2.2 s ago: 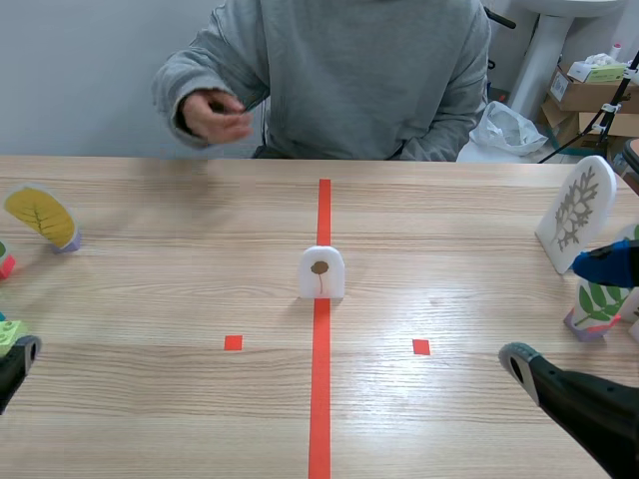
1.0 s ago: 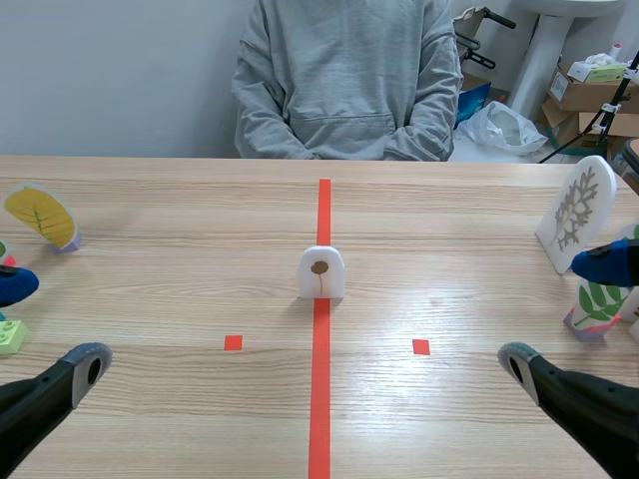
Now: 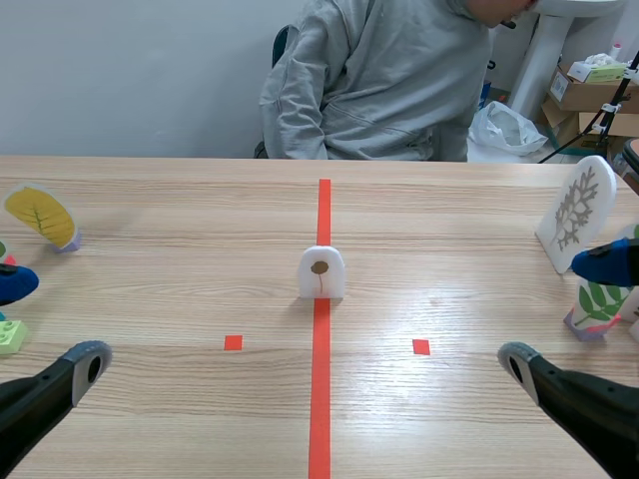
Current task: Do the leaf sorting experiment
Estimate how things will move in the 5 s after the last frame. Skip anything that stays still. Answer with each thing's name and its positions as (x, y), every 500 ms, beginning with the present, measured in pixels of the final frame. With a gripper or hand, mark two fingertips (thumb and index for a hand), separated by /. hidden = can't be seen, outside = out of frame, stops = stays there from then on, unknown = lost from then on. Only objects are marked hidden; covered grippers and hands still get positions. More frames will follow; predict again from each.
small white card with round brown leaf: (321, 272) (321, 272) (321, 272) (321, 272) (322, 273) (324, 276) (327, 280) (331, 288) (285, 294) (148, 282) (45, 283)
robot's left gripper: (33, 287)/(96, 344) (33, 287)/(96, 344) (77, 300)/(128, 345) (211, 262)/(243, 298) (306, 259)/(338, 296) (322, 261)/(352, 294) (333, 269)/(338, 276) (334, 274)/(335, 275) (297, 272)/(299, 273) (126, 256)/(128, 257) (36, 273)/(38, 273)
robot's right gripper: (518, 339)/(588, 263) (518, 338)/(587, 262) (518, 337)/(587, 262) (518, 337)/(587, 262) (518, 337)/(587, 262) (518, 337)/(587, 262) (518, 337)/(587, 262) (518, 337)/(587, 262) (518, 337)/(587, 262) (518, 337)/(587, 262) (517, 322)/(587, 248)

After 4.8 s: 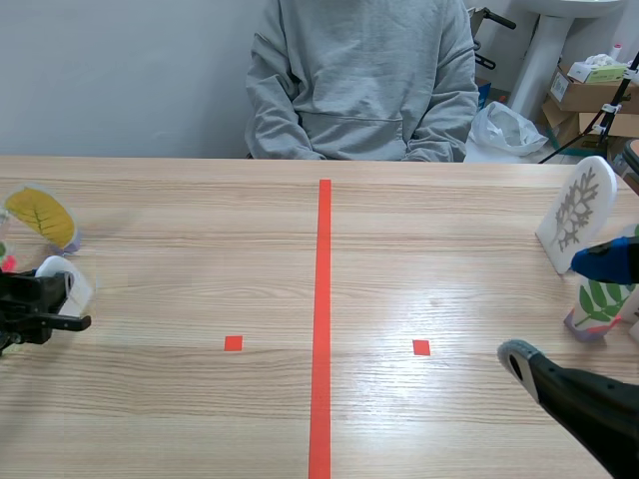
small white card with round brown leaf: (65, 287) (25, 279) (20, 283) (22, 283) stops
green fern cutout: hidden hidden hidden hidden (341, 137) (302, 139) (301, 212) (318, 257) stops
hand on the left: outside outside outside outside (321, 131)/(337, 148) (318, 138)/(317, 168) (327, 222)/(295, 251) (340, 231)/(307, 245) (349, 158)/(336, 159) outside outside
robot's left gripper: (61, 277)/(63, 277) (15, 263)/(17, 263) (14, 269)/(16, 269) outside/(46, 273) outside/(57, 310) (66, 296)/(129, 347) (81, 304)/(142, 363) stops

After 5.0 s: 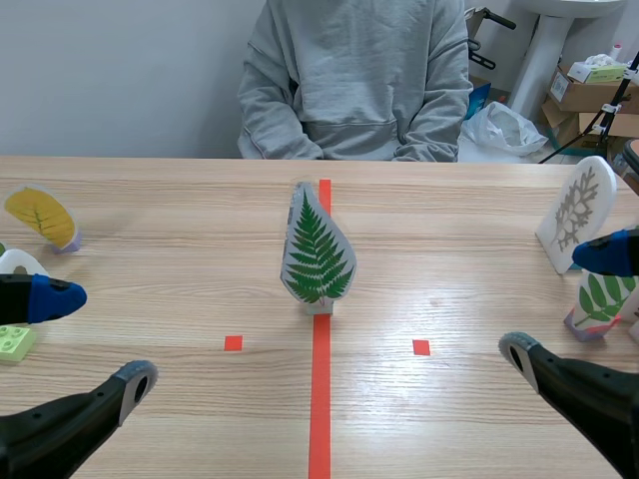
green fern cutout: (318, 252) (318, 252) (318, 252) (318, 252) (317, 252) (317, 252) (359, 251) (413, 249) (466, 247) (542, 252) (574, 268)
narrow leaf card with blue brick: hidden hidden hidden (441, 145) (436, 116) hidden hidden hidden hidden hidden hidden
white card with brown fern: hidden hidden hidden (436, 139) (431, 106) hidden hidden hidden hidden hidden hidden
hand on the left: outside outside outside (433, 142)/(433, 150) (416, 115)/(421, 123) (341, 145)/(336, 152) outside outside outside outside outside
robot's right gripper: (518, 328)/(588, 254) (530, 336)/(603, 262) (504, 290)/(559, 229) (376, 260)/(418, 213) (266, 273)/(309, 230) (300, 263)/(326, 236) (311, 248)/(315, 244) (327, 239)/(328, 239) (466, 239)/(466, 239) (557, 236)/(558, 236) (572, 261)/(580, 260)

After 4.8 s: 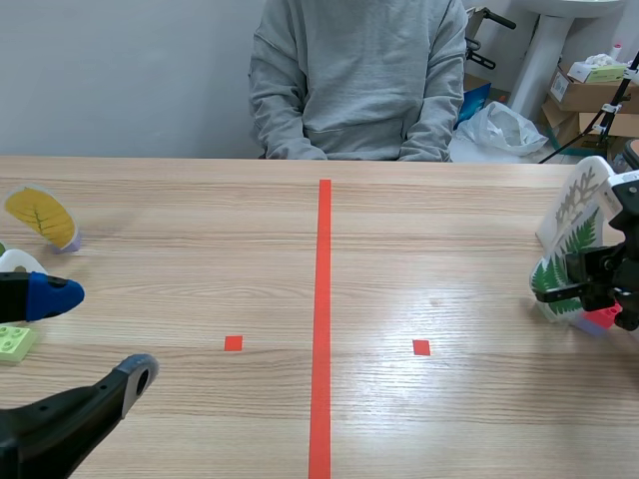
green fern cutout: (570, 266) (582, 271) (588, 271) stops
green compound leaf cutout on purple base: (610, 289) (614, 292) (620, 296) stops
hand on the left: outside outside outside outside outside outside (321, 219)/(333, 234) (317, 152)/(318, 163) (345, 149)/(346, 157) outside outside
robot's left gripper: (79, 300)/(143, 356) (79, 300)/(143, 356) (79, 300)/(143, 356) (79, 300)/(143, 356) (78, 303)/(141, 362) (77, 300)/(141, 360) (51, 271)/(123, 320) stops
robot's right gripper: (576, 257)/(577, 257) (562, 262)/(590, 257) (544, 263)/(603, 255) (597, 293)/outside (585, 367)/outside (528, 290)/(585, 232) (532, 306)/(588, 249) stops

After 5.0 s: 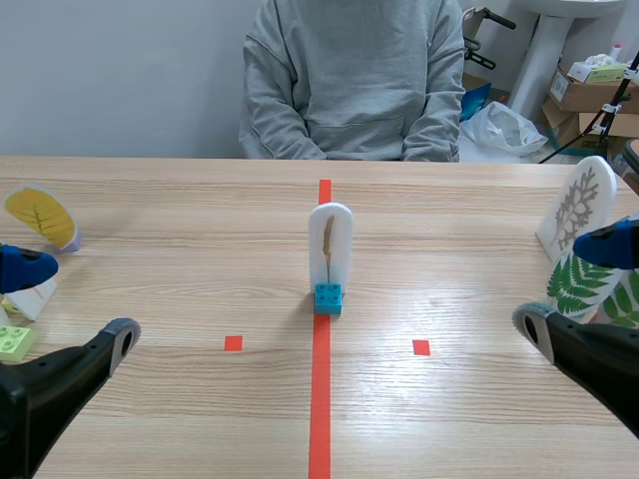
narrow leaf card with blue brick: (329, 257) (329, 257) (329, 257) (329, 257) (329, 257) (329, 257) (333, 263) (334, 266) (243, 266) (123, 265) (41, 269)
robot's left gripper: (51, 271)/(123, 320) (51, 271)/(123, 320) (77, 269)/(140, 319) (217, 252)/(258, 295) (299, 244)/(338, 281) (323, 239)/(366, 273) (335, 254)/(347, 264) (339, 264)/(340, 265) (281, 250)/(282, 251) (106, 257)/(107, 258) (38, 274)/(39, 274)

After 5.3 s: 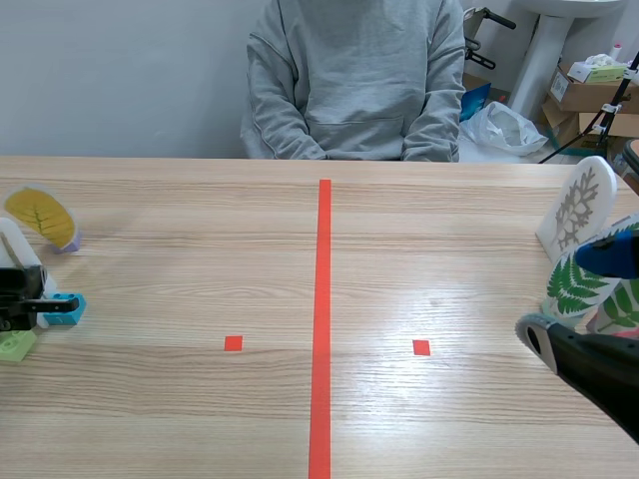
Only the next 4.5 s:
white card with brown fern: hidden hidden hidden hidden hidden (361, 161) (327, 265) stops
hand on the left: outside outside outside outside outside (363, 164)/(344, 164) (359, 256)/(305, 243) outside outside outside
robot's left gripper: (30, 272)/(31, 272) (14, 281)/(47, 281) outside (3, 279)/(74, 329) (27, 258)/(97, 321) (26, 259)/(97, 322) (26, 259)/(97, 322) (26, 260)/(97, 323) (27, 268)/(97, 331) (27, 268)/(97, 331)

